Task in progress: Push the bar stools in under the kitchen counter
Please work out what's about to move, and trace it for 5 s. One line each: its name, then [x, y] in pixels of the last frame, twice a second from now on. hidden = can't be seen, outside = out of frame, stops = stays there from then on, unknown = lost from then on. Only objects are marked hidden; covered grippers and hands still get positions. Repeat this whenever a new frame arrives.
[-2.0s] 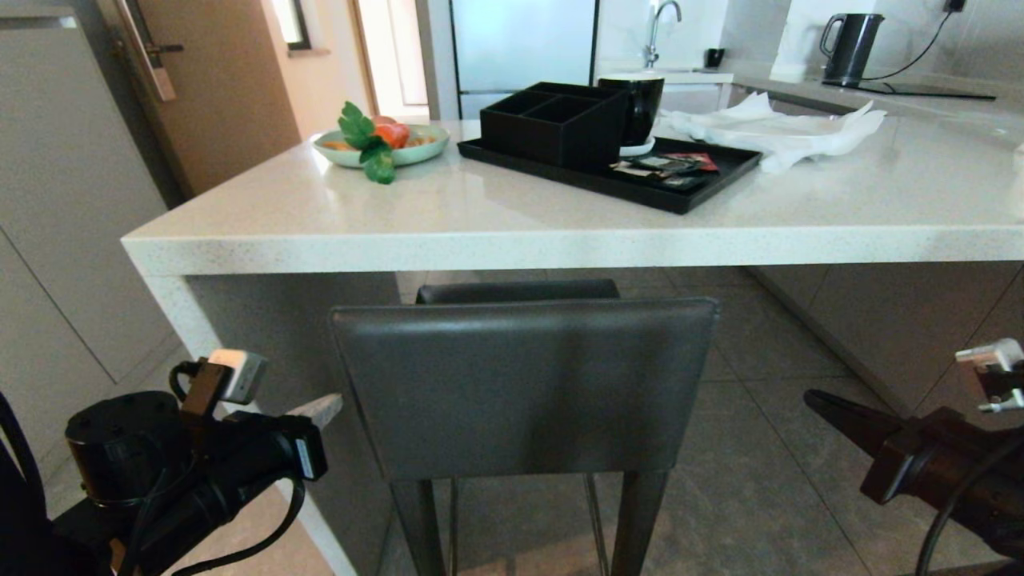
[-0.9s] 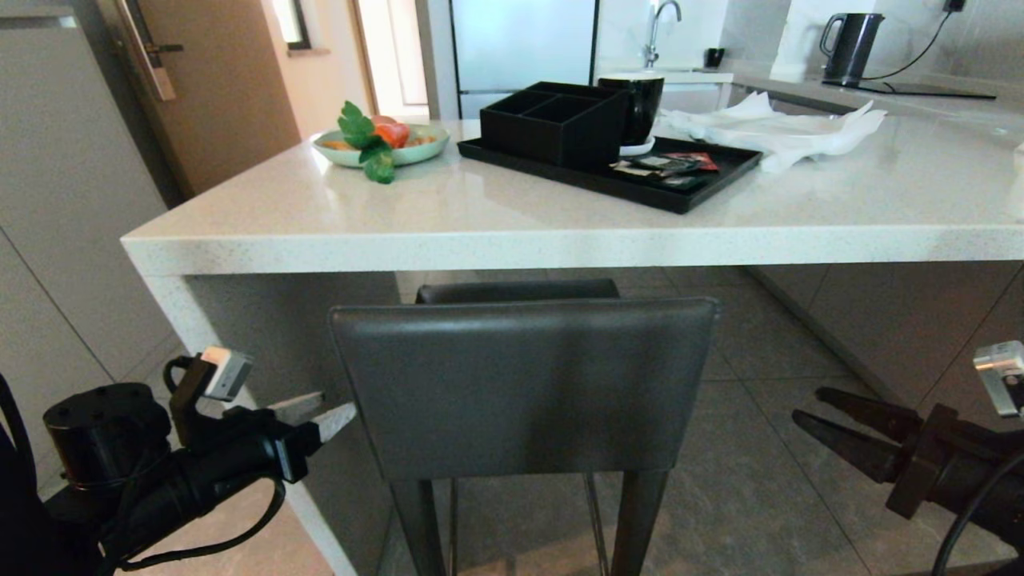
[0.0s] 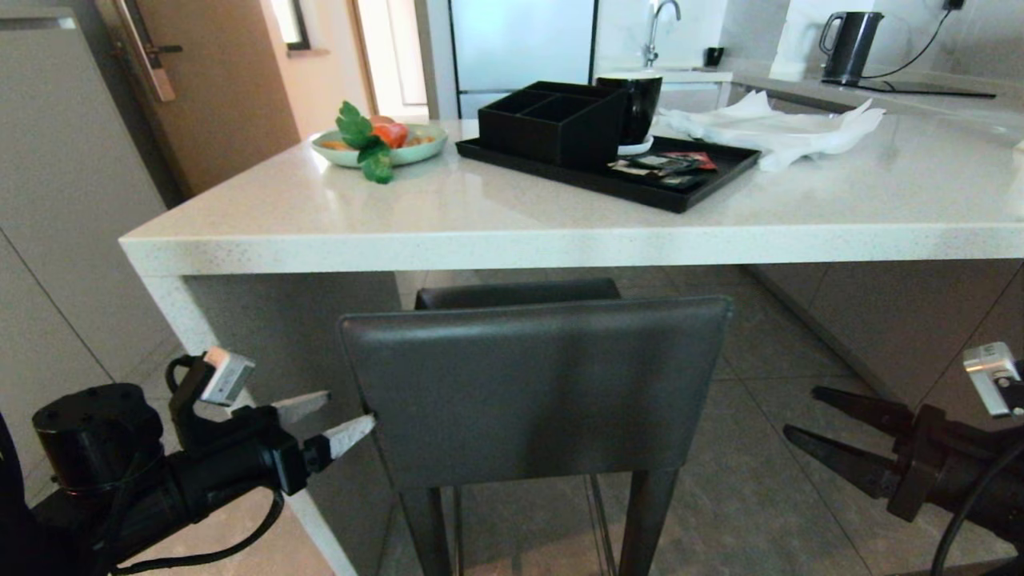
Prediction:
robot's left gripper: [329, 407] [323, 432] [345, 392] [339, 394] [349, 398] [362, 391] [386, 401] [392, 405] [390, 414] stops
robot's right gripper: [832, 413] [820, 400] [796, 412] [757, 401] [732, 404] [719, 395] [706, 396] [681, 405] [684, 416] stops

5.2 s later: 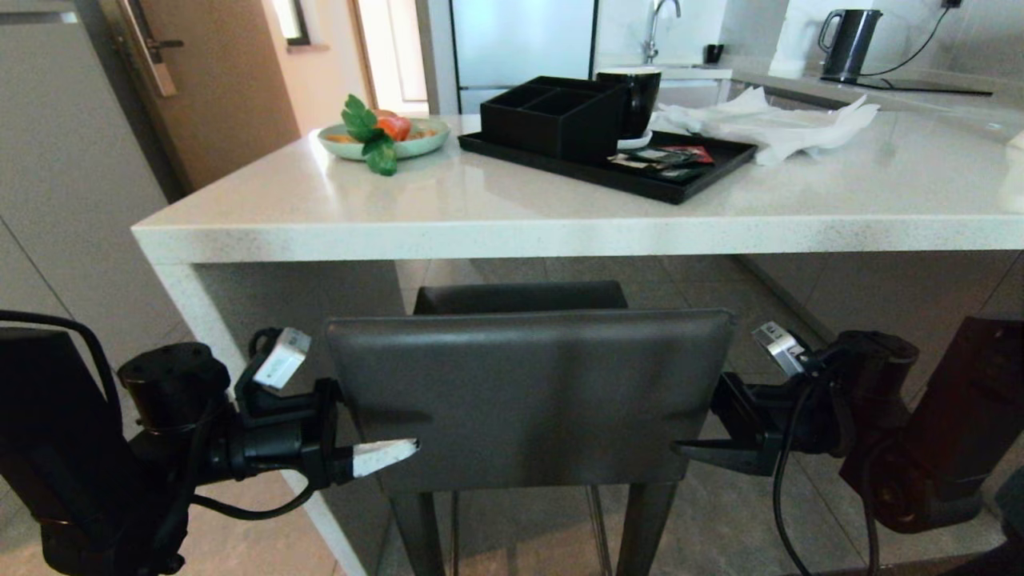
teal bar stool: hidden hidden [982, 471] [963, 430] [939, 406] stops
robot's left gripper: [391, 415] [392, 416] [391, 421] [395, 423] [396, 425] [391, 414] [358, 413] [318, 400] [247, 413] [112, 363] outside
robot's right gripper: [681, 413] [682, 414] [682, 416] [680, 419] [682, 420] [686, 416] [717, 410] [770, 416] [843, 457] [954, 430] outside

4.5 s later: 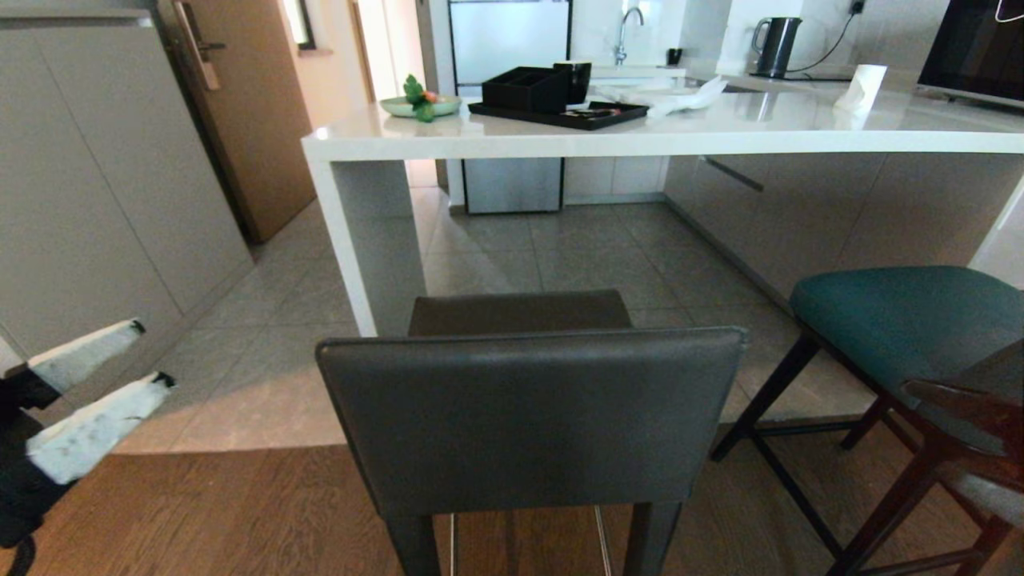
dark gray bar stool: [530, 429] [530, 429] [530, 429] [530, 429] [530, 429] [530, 429] [542, 429] [697, 447] [706, 450] stops
teal bar stool: [936, 403] [936, 403] [936, 403] [936, 403] [936, 403] [936, 403] [947, 410] [1016, 477] stops
robot's left gripper: [96, 361] outside stops
robot's right gripper: [970, 427] outside stops

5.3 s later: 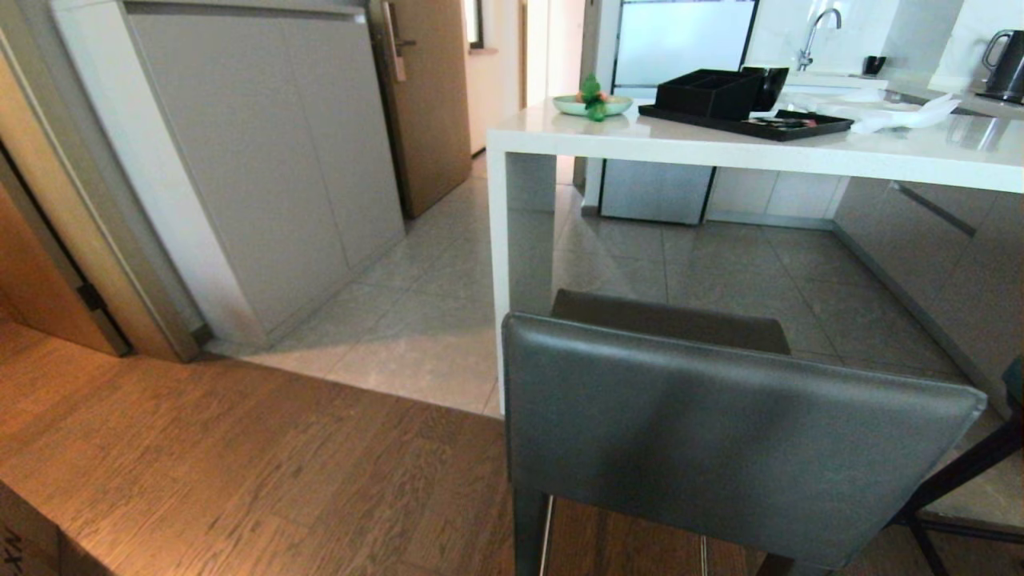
dark gray bar stool: [706, 450] [706, 450] [706, 450] [706, 450] [706, 450] [706, 450] [706, 450] [702, 449] [639, 438] [581, 427] [581, 427]
teal bar stool: [1021, 483] [1021, 483] [1021, 483] [1021, 483] [1021, 483] [1021, 483] [1021, 483] [1019, 481] [994, 453] [970, 426] [970, 426]

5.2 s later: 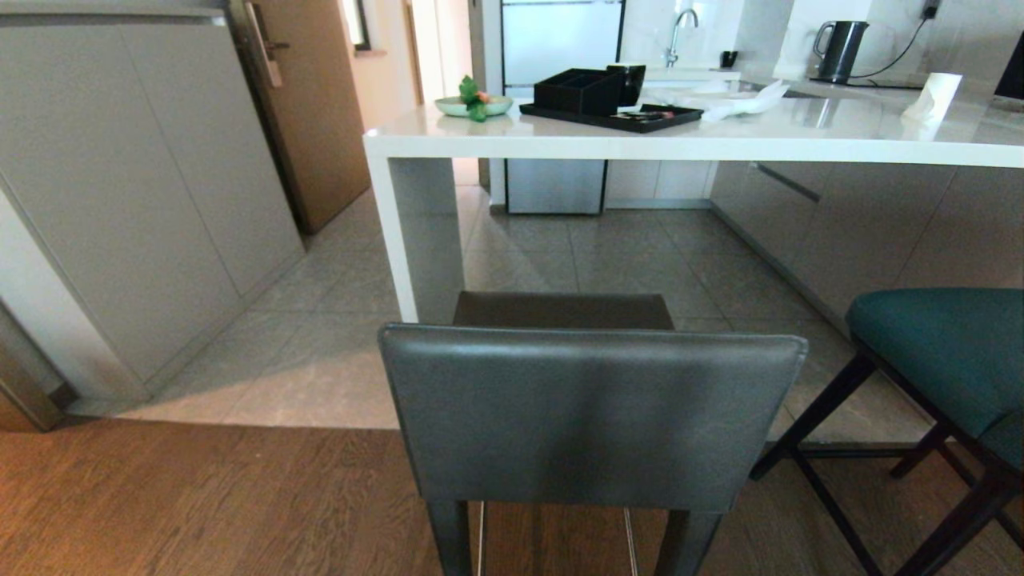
dark gray bar stool: [581, 427] [534, 426] [467, 426] [387, 429] [310, 430] [243, 429] [195, 429] [150, 430] [96, 432] [69, 432] [67, 432]
teal bar stool: [970, 426] [954, 427] [927, 429] [895, 433] [864, 435] [826, 437] [788, 438] [736, 440] [648, 440] [558, 440] [552, 440]

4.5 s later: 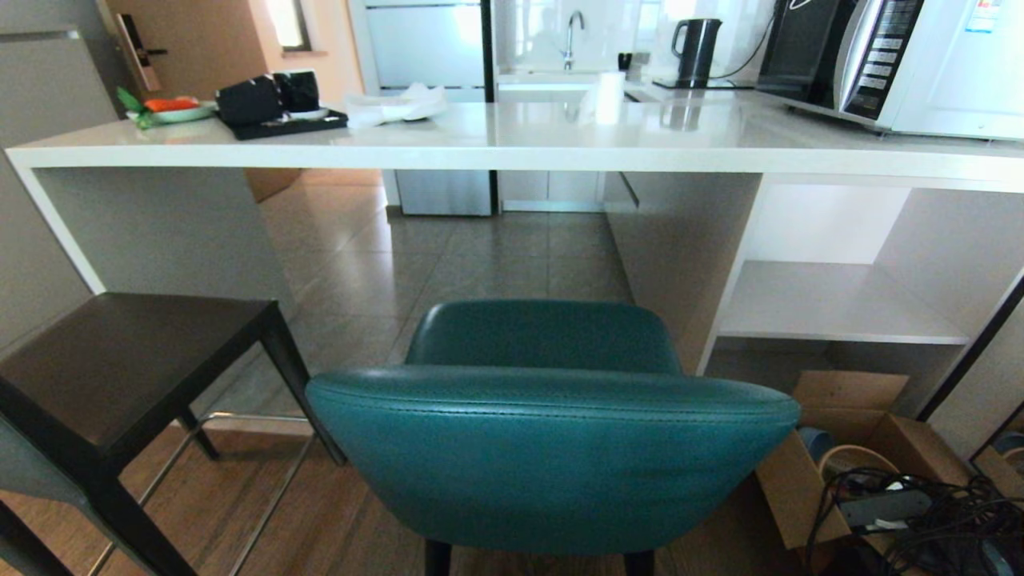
teal bar stool: [552, 440] [552, 440] [552, 440] [552, 440] [552, 440] [552, 440] [553, 439] [556, 436] [556, 430] [538, 417] [523, 405]
robot's left gripper: outside outside outside [48, 472] [192, 430] [304, 415] [338, 413] [372, 417] [387, 406] [379, 396] [391, 373]
robot's right gripper: outside outside outside outside [868, 419] [810, 396] [779, 394] [732, 405] [725, 403] [702, 374] [676, 344]

